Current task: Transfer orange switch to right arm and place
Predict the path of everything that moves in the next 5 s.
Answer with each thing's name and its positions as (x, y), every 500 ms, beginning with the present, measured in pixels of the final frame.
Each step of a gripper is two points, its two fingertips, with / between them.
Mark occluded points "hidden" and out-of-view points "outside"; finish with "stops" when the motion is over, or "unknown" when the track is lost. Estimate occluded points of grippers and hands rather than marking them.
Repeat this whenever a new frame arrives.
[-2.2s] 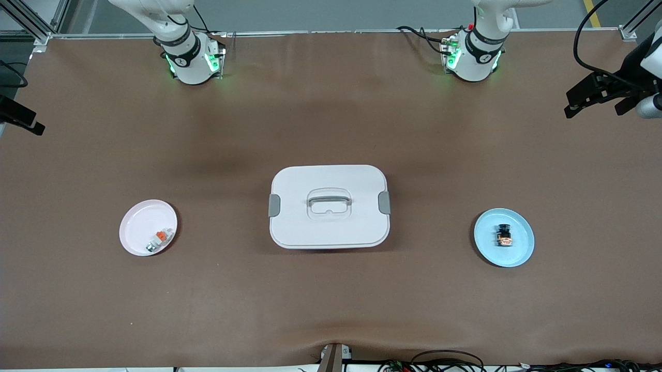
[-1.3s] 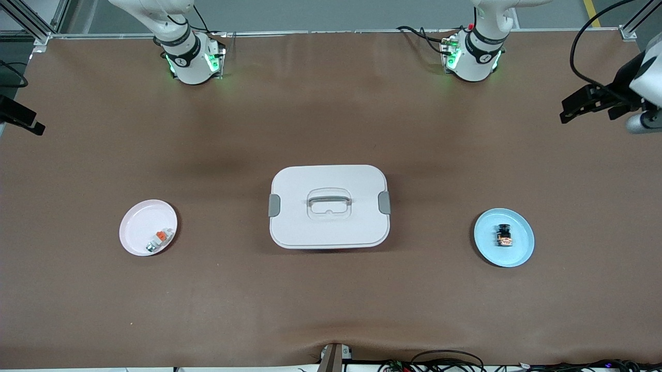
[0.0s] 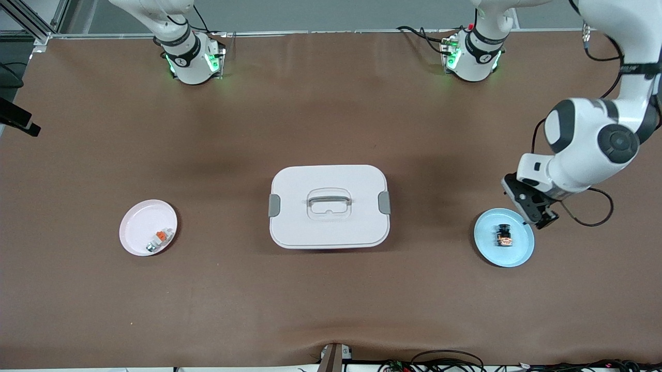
black and orange switch: (505, 235) (505, 235) (505, 235) (505, 235) (505, 235) (509, 234) (516, 232) (509, 222) (472, 192) (430, 160) (381, 131)
robot's left gripper: (508, 195)/(526, 222) (500, 208)/(508, 237) (508, 218)/(514, 245) (503, 220)/(507, 247) (503, 224)/(506, 250) (510, 231)/(513, 251) (515, 223)/(521, 246) (503, 209)/(517, 233) (460, 177)/(482, 194) (412, 157)/(437, 164) (368, 131)/(393, 128)

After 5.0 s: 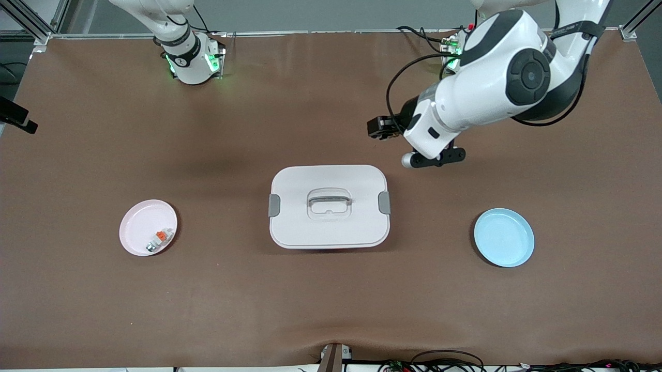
black and orange switch: (384, 131) (347, 129) (330, 127) (321, 129) (315, 134) (310, 140) (304, 146) (300, 143) (298, 139) stops
robot's left gripper: (370, 132)/(395, 129) (337, 132)/(359, 120) (319, 136)/(336, 117) (316, 149)/(325, 125) (312, 157)/(319, 132) (307, 165)/(309, 138) (303, 169)/(303, 142) (298, 164)/(299, 138) (296, 162)/(298, 136) (294, 158)/(298, 133) (292, 156)/(297, 130)
robot's right gripper: outside/(34, 130) outside/(39, 131) (22, 140)/(60, 142) (50, 148)/(80, 147) (97, 167)/(121, 164) (156, 172)/(177, 169) (195, 166)/(216, 161) (234, 164)/(255, 158) (263, 158)/(281, 148) (275, 154)/(293, 144) (283, 151)/(301, 141)

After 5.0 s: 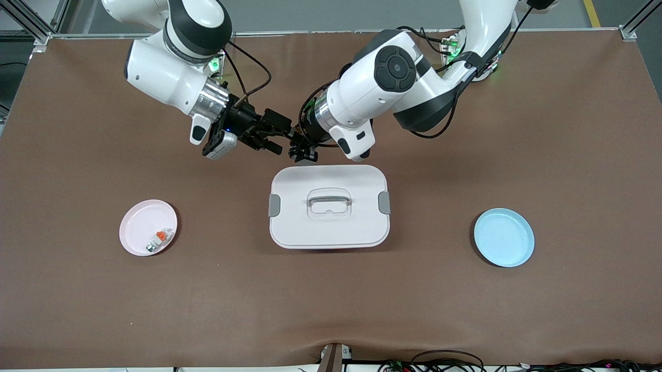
black and orange switch: (295, 135) (293, 134) (291, 132) (290, 131) (290, 131) (285, 132) (246, 146) (206, 161) (166, 177) (134, 193) (123, 207)
robot's left gripper: (293, 156)/(297, 130) (290, 153)/(295, 127) (289, 152)/(294, 126) (288, 151)/(293, 125) (288, 151)/(293, 125) (288, 153)/(294, 119) (322, 164)/(333, 131) (385, 170)/(407, 142) (490, 183)/(524, 168) (553, 191)/(600, 185) (592, 187)/(643, 187)
robot's right gripper: (282, 151)/(301, 141) (284, 149)/(303, 140) (293, 147)/(305, 142) (298, 145)/(305, 142) (298, 145)/(305, 142) (300, 143)/(307, 140) (276, 145)/(286, 138) (213, 166)/(222, 156) (157, 185)/(164, 175) (134, 200)/(140, 189) (123, 215)/(128, 205)

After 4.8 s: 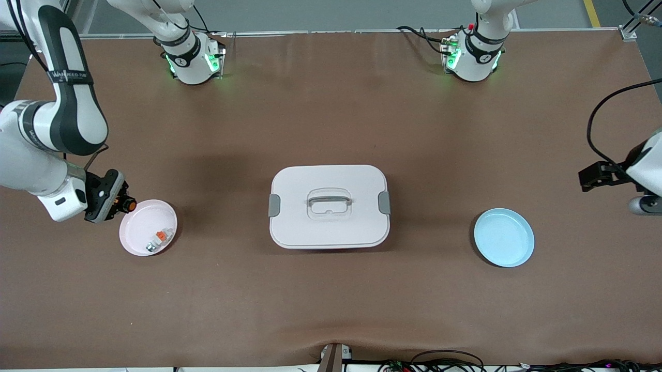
black and orange switch: (123, 204) (124, 213) (125, 219) (130, 221) (135, 219) (138, 219) stops
robot's left gripper: (585, 188)/(635, 187) (595, 182)/(647, 182) (585, 166)/(637, 168) (548, 138)/(595, 141) (554, 123)/(601, 124) (553, 120)/(601, 122) (549, 118)/(596, 121) stops
robot's right gripper: (125, 211)/(130, 200) (125, 220)/(130, 210) (126, 225)/(131, 215) (134, 228)/(137, 218) (138, 226)/(141, 216) (139, 225)/(142, 216) (144, 226)/(147, 217) (143, 231)/(150, 210) (133, 229)/(141, 202) (96, 230)/(112, 201) (80, 217)/(106, 197)

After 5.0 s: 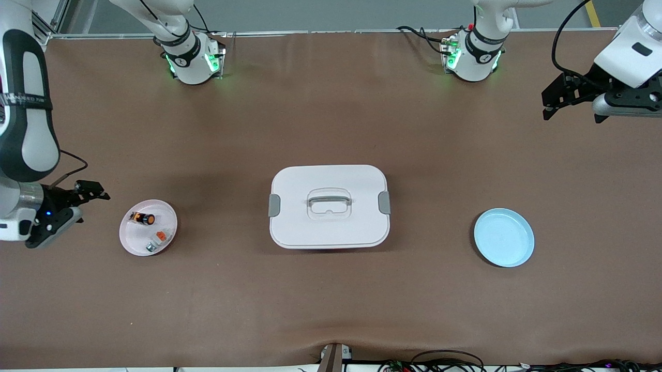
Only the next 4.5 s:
robot's left gripper: (546, 117)/(593, 120) (546, 116)/(594, 119) (545, 114)/(593, 117) (551, 112)/(599, 115) (552, 111)/(600, 114) (544, 107)/(592, 110) (542, 104)/(591, 108) (544, 103)/(593, 106) (545, 103)/(595, 106) (547, 111)/(596, 113)
robot's right gripper: (82, 219)/(106, 197) (59, 194)/(92, 188) (38, 189)/(74, 190) (29, 177)/(67, 182) outside/(34, 159) outside/(39, 136) (2, 130)/(47, 131) (2, 129)/(47, 130) (7, 122)/(50, 124) (8, 121)/(52, 123)

